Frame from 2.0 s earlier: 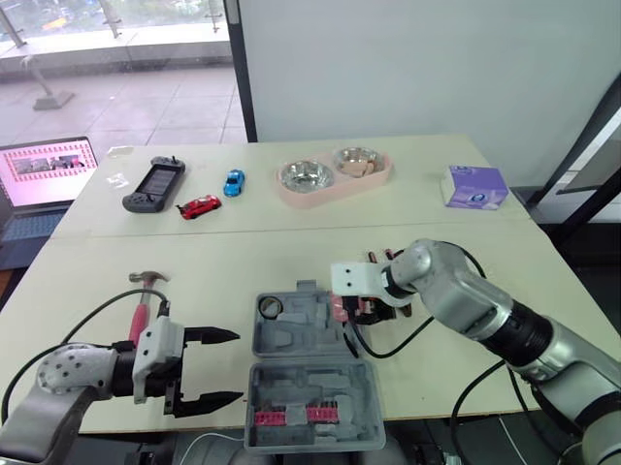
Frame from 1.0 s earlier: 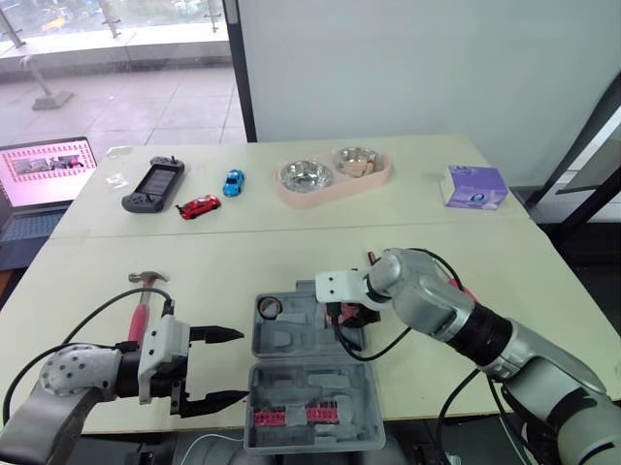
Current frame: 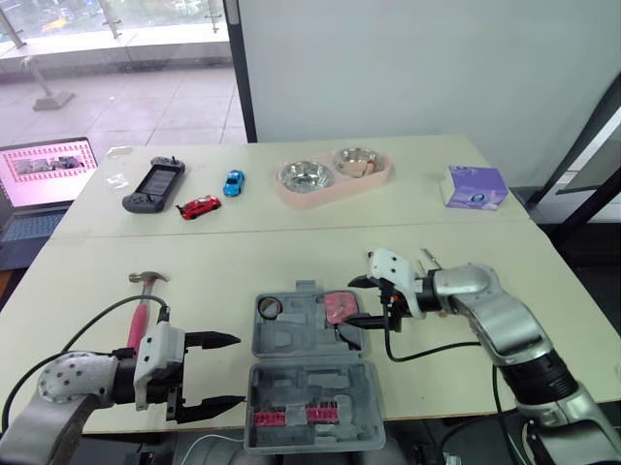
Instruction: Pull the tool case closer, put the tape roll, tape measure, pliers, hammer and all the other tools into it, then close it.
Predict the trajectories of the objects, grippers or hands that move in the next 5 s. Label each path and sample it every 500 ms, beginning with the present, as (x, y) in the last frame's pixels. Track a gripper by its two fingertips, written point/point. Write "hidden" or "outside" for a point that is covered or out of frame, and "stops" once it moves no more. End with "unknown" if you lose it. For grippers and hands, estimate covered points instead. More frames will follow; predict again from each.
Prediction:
pink and black pliers: (392, 285) (392, 285) (392, 285) (392, 285) (392, 285) (392, 285) (392, 285) (392, 285) (392, 285) (390, 283) (333, 296)
left gripper: (242, 340)/(246, 398) (239, 343)/(244, 399) (244, 339)/(248, 396) (191, 334)/(205, 380) (113, 334)/(139, 367) (68, 341)/(98, 368) (118, 337)/(140, 374) (208, 333)/(218, 386) (223, 343)/(230, 400) (230, 348)/(236, 407) (214, 350)/(220, 405)
right gripper: (347, 284)/(343, 320) (345, 292)/(341, 310) (347, 296)/(343, 314) (388, 293)/(378, 320) (453, 295)/(435, 329) (503, 317)/(478, 347) (485, 325)/(456, 344) (431, 313)/(404, 318) (415, 301)/(395, 306) (402, 294)/(390, 299) (352, 295)/(348, 308)

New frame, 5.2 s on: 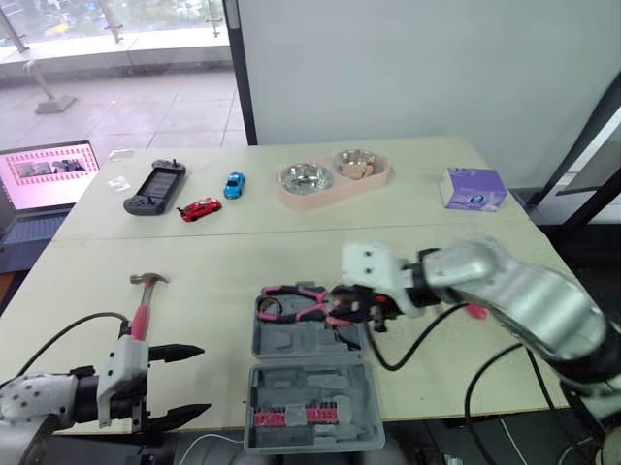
pink and black pliers: (305, 303) (307, 328) (304, 334) (301, 336) stops
left gripper: (206, 351)/(213, 404) (210, 346)/(216, 401) (213, 341)/(219, 397) (213, 339)/(219, 396) (213, 338)/(218, 394) (210, 337)/(216, 392) (208, 337)/(215, 391) (208, 336)/(214, 389) (207, 333)/(214, 386) (206, 333)/(213, 386) (213, 340)/(219, 383)
right gripper: (328, 295)/(327, 312) (325, 323)/(325, 335) (321, 328)/(321, 340) (318, 330)/(318, 342) (309, 328)/(308, 346) (289, 333)/(289, 340) (285, 338)/(285, 342) (287, 337)/(287, 341) (290, 325)/(290, 329) (292, 327)/(292, 331) (307, 339)/(307, 343)

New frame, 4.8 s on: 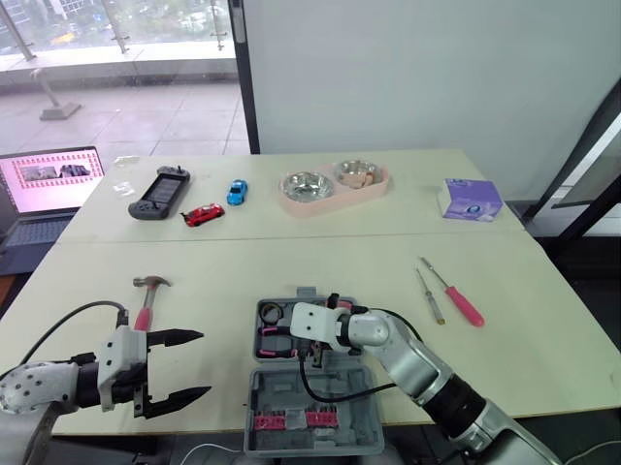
pink tape measure: (341, 310) (341, 310) (341, 310) (339, 295) (338, 277) (336, 280) (331, 278) stops
pink and black pliers: (302, 340) (303, 339) (304, 338) (303, 323) (302, 303) (298, 302) (293, 301) stops
grey tool case: (313, 371) (313, 371) (313, 371) (315, 353) (317, 331) (311, 331) (304, 329) stops
black tape roll: (270, 309) (270, 309) (270, 309) (272, 297) (275, 282) (272, 279) (267, 277) stops
left gripper: (205, 334)/(212, 387) (226, 348)/(230, 378) (247, 362)/(248, 370) (260, 346)/(259, 350) (270, 324)/(268, 327) (265, 320)/(263, 323) (258, 318)/(257, 321) (256, 318)/(254, 321) (240, 317)/(239, 320) (203, 312)/(202, 315) (166, 307)/(165, 311)
right gripper: (292, 335)/(292, 339) (330, 345)/(330, 349) (369, 355)/(369, 359) (369, 336)/(369, 340) (359, 310)/(359, 314) (353, 314)/(353, 318) (347, 314)/(347, 318) (344, 313)/(344, 317) (354, 309)/(354, 313) (382, 298)/(381, 303) (409, 287)/(408, 292)

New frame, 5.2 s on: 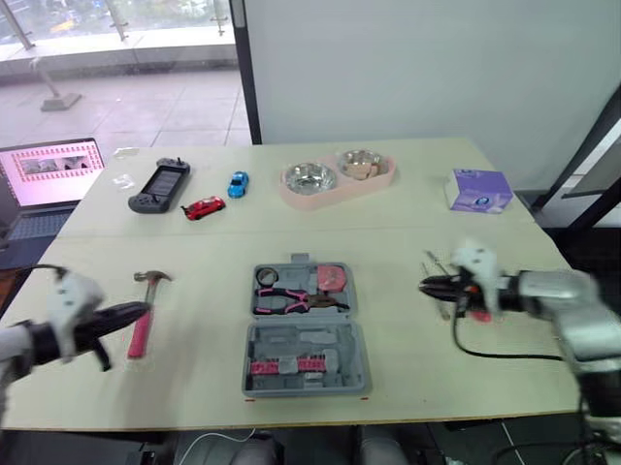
clear tester screwdriver: (433, 293) (433, 293) (433, 293) (433, 293) (433, 293) (432, 293) (428, 293) (415, 316) (395, 355) (388, 365) (388, 365)
left gripper: (151, 305)/(150, 309) (35, 352)/(70, 367) (35, 349)/(72, 364) (107, 328)/(137, 350) (212, 307)/(229, 348) (231, 311)/(245, 359) (232, 315)/(245, 364) (231, 316)/(244, 365) (229, 314)/(240, 364) (230, 315)/(241, 364) (233, 317)/(244, 366)
right gripper: (420, 283)/(419, 288) (507, 308)/(484, 336) (504, 304)/(479, 331) (476, 302)/(447, 322) (435, 290)/(407, 300) (433, 289)/(405, 294) (431, 291)/(419, 294) (418, 314)/(411, 316) (397, 352)/(390, 354) (401, 340)/(379, 350) (390, 308)/(397, 342)

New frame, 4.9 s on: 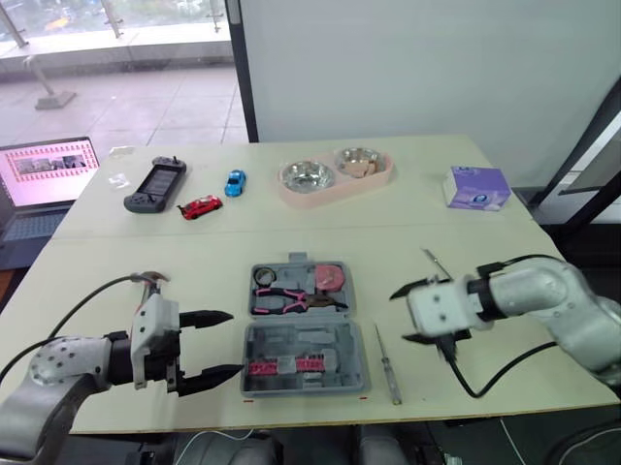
clear tester screwdriver: (388, 365) (388, 365) (384, 366) (384, 361) (387, 351) (390, 342) (380, 339) (381, 342) stops
left gripper: (234, 317)/(244, 365) (232, 320)/(243, 369) (232, 317)/(243, 366) (231, 314)/(244, 362) (231, 312)/(244, 359) (230, 310)/(244, 356) (229, 314)/(243, 359) (228, 312)/(242, 358) (230, 307)/(244, 354) (225, 305)/(237, 352) (221, 309)/(232, 356)
right gripper: (389, 298)/(401, 337) (396, 347)/(384, 361) (387, 352)/(379, 361) (386, 352)/(380, 358) (389, 348)/(386, 355) (393, 345)/(392, 351) (384, 342)/(379, 347) (384, 344)/(377, 348) (398, 339)/(374, 339) (403, 339)/(376, 344) (397, 343)/(368, 347)

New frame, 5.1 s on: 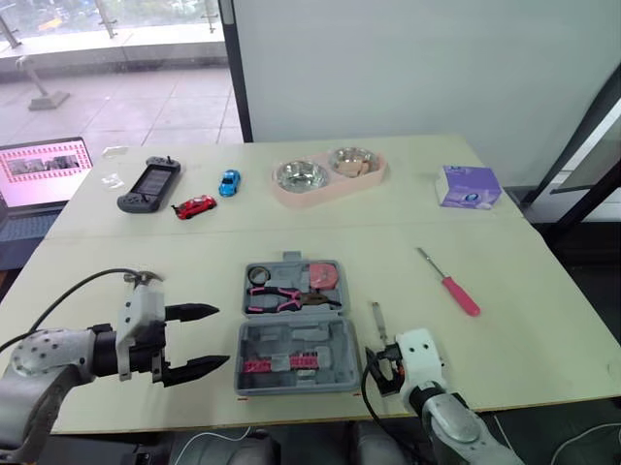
clear tester screwdriver: (385, 339) (385, 339) (384, 333) (320, 332) (292, 331) (287, 331) (284, 330) stops
left gripper: (220, 310)/(231, 357) (218, 310)/(229, 357) (213, 307)/(225, 353) (208, 307)/(220, 354) (205, 312)/(215, 361) (204, 321)/(212, 372) (204, 325)/(212, 376) (205, 325)/(213, 375) (205, 328)/(213, 379) stops
right gripper: (395, 344)/(366, 348) (392, 339)/(366, 342) (387, 334)/(380, 337) (321, 329)/(319, 334) (291, 327)/(291, 333) (284, 327)/(284, 333) (278, 326)/(277, 336) (272, 322)/(270, 341) (273, 324)/(272, 335) (273, 328)/(273, 333) (275, 329)/(275, 334)

